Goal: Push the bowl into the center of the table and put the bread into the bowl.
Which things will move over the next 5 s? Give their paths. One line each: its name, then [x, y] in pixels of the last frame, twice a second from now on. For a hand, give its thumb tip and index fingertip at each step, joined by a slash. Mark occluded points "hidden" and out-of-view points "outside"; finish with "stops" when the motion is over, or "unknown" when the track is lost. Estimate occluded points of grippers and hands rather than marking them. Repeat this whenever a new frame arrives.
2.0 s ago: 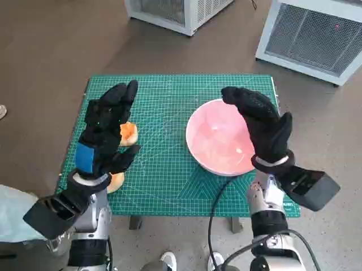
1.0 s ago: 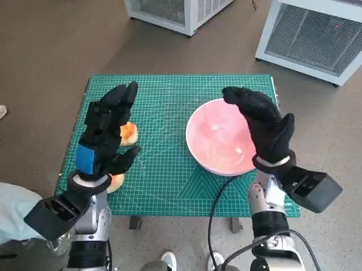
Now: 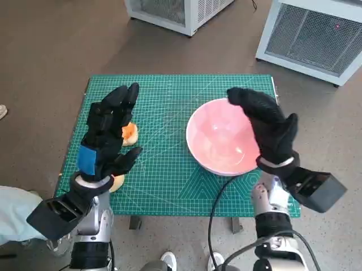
pink bowl: [229, 137] [229, 137] [229, 137] [226, 137] [217, 138] [208, 138] [197, 138] [183, 137] stops
hand on the left: [141, 148]/[136, 84] [141, 147]/[137, 85] [141, 147]/[137, 86] [140, 147]/[135, 86] [136, 149]/[130, 88] [131, 151]/[125, 89] [127, 153]/[119, 92] [123, 154]/[113, 96] [122, 152]/[109, 95] [126, 146]/[113, 89] [128, 136]/[119, 75]
hand on the right: [295, 115]/[228, 91] [330, 102]/[278, 76] [329, 101]/[290, 83] [323, 100]/[292, 88] [307, 99]/[277, 89] [292, 98]/[263, 90] [278, 95]/[249, 89] [266, 89]/[238, 83] [264, 80]/[235, 74] [275, 62]/[242, 51] [279, 89]/[222, 72]

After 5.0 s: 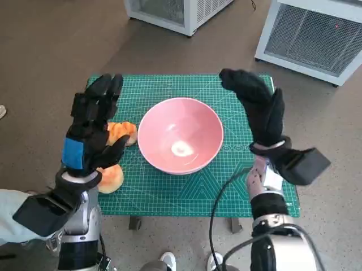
long ridged bread: [116, 134] [116, 134] [116, 134] [116, 134] [119, 133] [116, 134] [116, 134] [116, 134] [113, 127] [107, 108] [116, 96]
hand on the left: [128, 136]/[119, 75] [136, 133]/[131, 70] [141, 135]/[133, 72] [121, 136]/[119, 78] [98, 136]/[96, 88] [106, 141]/[109, 104] [118, 144]/[122, 112] [121, 145]/[126, 117] [117, 139]/[122, 112] [110, 122]/[115, 92] [118, 113]/[125, 79]
hand on the right: [279, 89]/[222, 72] [273, 103]/[214, 85] [269, 103]/[210, 85] [268, 103]/[208, 85] [265, 100]/[208, 84] stops

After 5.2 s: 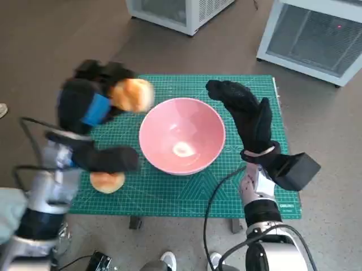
long ridged bread: [124, 94] [162, 114] [177, 127] [177, 142] [178, 145] [181, 140] [182, 140] [180, 143] stops
round bread bun: [106, 177] [106, 177] [106, 177] [106, 177] [106, 177] [106, 177] [106, 177] [106, 177] [106, 177] [105, 176] [100, 172]
hand on the left: [124, 111]/[134, 76] [161, 128]/[178, 99] [174, 140]/[193, 113] [175, 149]/[197, 113] [160, 159]/[182, 107] [126, 173]/[143, 114] [111, 186]/[127, 129] [114, 197]/[130, 146] [114, 202]/[131, 156] [111, 195]/[126, 158] [104, 188]/[120, 165]
hand on the right: [265, 98]/[208, 83] [265, 101]/[208, 86] [267, 102]/[210, 87] [269, 103]/[212, 87] [271, 104]/[214, 88] [274, 104]/[217, 88] stops

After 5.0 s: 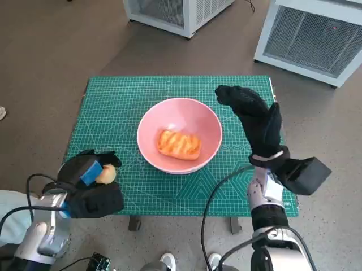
round bread bun: [100, 172] [103, 159] [124, 129] [160, 117] [178, 125] [180, 134] [181, 137] stops
hand on the left: [104, 188]/[120, 165] [110, 174]/[124, 151] [133, 146]/[148, 121] [167, 135]/[185, 114] [182, 142]/[201, 125] [182, 152]/[204, 125] [182, 156]/[205, 116] [177, 155]/[193, 104] [154, 140]/[148, 83] [138, 130]/[125, 71] [135, 131]/[125, 70]
hand on the right: [275, 103]/[217, 89] [274, 103]/[216, 89] [273, 103]/[215, 90] [273, 103]/[215, 90] [277, 104]/[218, 90] [279, 106]/[220, 90] [278, 106]/[220, 91] [277, 107]/[219, 92] [280, 105]/[221, 89] [282, 98]/[221, 80] [279, 94]/[219, 74]

